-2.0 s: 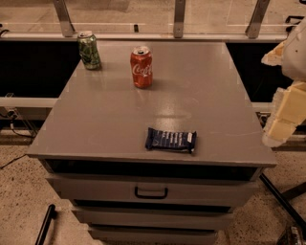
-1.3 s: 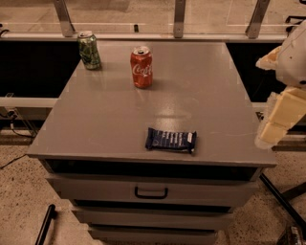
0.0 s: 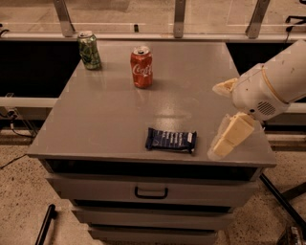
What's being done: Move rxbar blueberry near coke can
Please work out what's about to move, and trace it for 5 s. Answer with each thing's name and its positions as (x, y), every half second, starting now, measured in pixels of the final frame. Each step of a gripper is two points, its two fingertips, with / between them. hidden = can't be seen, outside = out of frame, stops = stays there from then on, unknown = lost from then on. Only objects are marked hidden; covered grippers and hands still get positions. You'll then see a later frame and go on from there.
robot gripper with yellow fingers: (213, 156)/(214, 89) (205, 154)/(207, 87) (185, 153)/(191, 85) (170, 164)/(184, 97) (162, 173)/(181, 110) (165, 172)/(181, 107) (174, 164)/(181, 115) (171, 152)/(176, 127) (173, 158)/(179, 120) (177, 169)/(183, 109) (176, 168)/(182, 115)

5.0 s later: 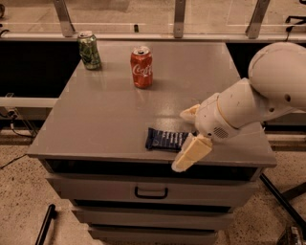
dark blue rxbar blueberry: (171, 141) (171, 141) (171, 141) (169, 142) (169, 143) (173, 128) (180, 106) (183, 88) (181, 83) (179, 84) (178, 85)
robot gripper with yellow fingers: (176, 168)/(182, 115) (174, 159)/(177, 124) (173, 158)/(175, 126) (171, 154)/(174, 129) (171, 152)/(174, 130) (175, 136)/(178, 116) (182, 114)/(185, 97) (185, 95)/(189, 80) (182, 90)/(186, 77) (181, 90)/(184, 78) (179, 91)/(183, 78)

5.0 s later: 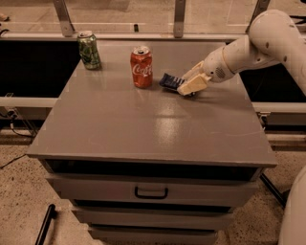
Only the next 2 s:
robot gripper with yellow fingers: (179, 91)/(183, 78) (178, 90)/(181, 78) (179, 96)/(186, 71) (187, 100)/(197, 62) (206, 93)/(216, 55)

